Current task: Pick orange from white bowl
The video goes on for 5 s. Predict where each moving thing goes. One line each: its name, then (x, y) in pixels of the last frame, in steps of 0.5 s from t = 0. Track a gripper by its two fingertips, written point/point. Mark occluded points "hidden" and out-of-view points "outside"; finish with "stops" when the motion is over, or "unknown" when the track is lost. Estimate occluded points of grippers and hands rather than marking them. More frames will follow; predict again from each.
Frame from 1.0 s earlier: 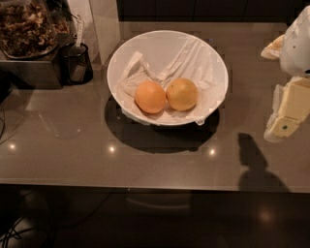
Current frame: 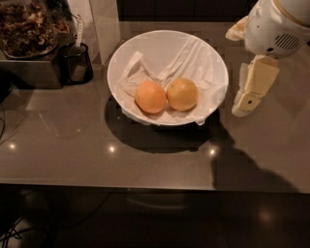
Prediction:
robot gripper: (237, 114)/(228, 36) (220, 108)/(209, 36) (211, 109)/(202, 42) (199, 108)/(193, 49) (193, 107)/(187, 48) (190, 104)/(185, 55) (185, 103)/(181, 58) (181, 103)/(176, 60) (176, 103)/(171, 62) (177, 103)/(172, 65) (181, 105)/(175, 68)

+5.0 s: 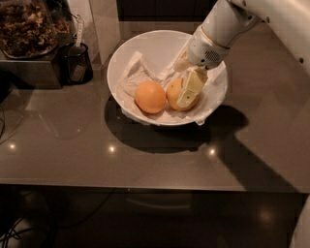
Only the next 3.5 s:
yellowish orange: (182, 94) (182, 94) (182, 94) (182, 94) (182, 91) (182, 88) (184, 79) (190, 72)
robot gripper: (181, 105)/(175, 68) (180, 109)/(175, 73) (177, 112)/(170, 78) (174, 111)/(167, 81) (174, 107)/(167, 79) (174, 103)/(166, 77) (175, 95)/(168, 69) (181, 90)/(171, 62)

